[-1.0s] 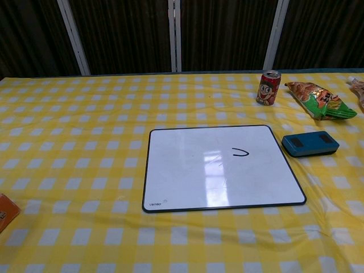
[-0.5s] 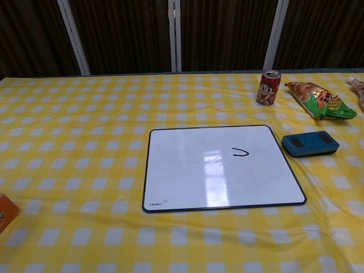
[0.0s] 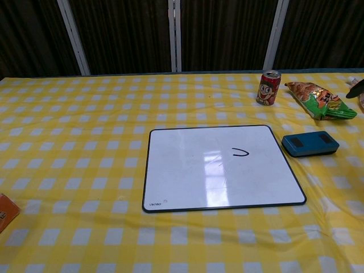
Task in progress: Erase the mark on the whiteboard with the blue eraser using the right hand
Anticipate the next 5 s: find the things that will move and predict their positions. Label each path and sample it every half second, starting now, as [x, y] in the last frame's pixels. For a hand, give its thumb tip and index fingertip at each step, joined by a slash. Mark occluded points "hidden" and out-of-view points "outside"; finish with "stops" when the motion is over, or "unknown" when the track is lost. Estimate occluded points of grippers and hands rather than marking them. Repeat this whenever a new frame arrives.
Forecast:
blue eraser: [311, 144] [311, 144] [311, 144] [311, 144] [311, 144] [302, 139] [262, 143] [215, 157] [223, 154] [262, 143] [240, 158]
right robot hand: [363, 132]/[348, 97] [337, 150]/[310, 118] [325, 150]/[302, 123] [316, 154]/[297, 130] [312, 155]/[297, 134] [301, 149]/[291, 128] [261, 153]/[251, 130] [214, 168]/[205, 145] [221, 165]/[213, 143] [260, 153]/[253, 133] [238, 168]/[230, 147]

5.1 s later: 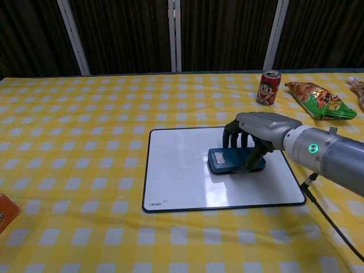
blue eraser: [237, 160] [221, 165] [252, 151] [268, 148] [238, 163] [237, 154] [263, 137] [281, 136] [308, 134] [328, 142] [319, 149]
right robot hand: [235, 170]/[226, 149] [218, 176]/[209, 154] [250, 161]/[242, 140] [265, 158]/[257, 137] [235, 174]/[226, 151] [234, 164]/[227, 143] [259, 147]/[253, 126] [277, 146]/[271, 125] [305, 145]/[296, 122] [332, 151]/[318, 124] outside

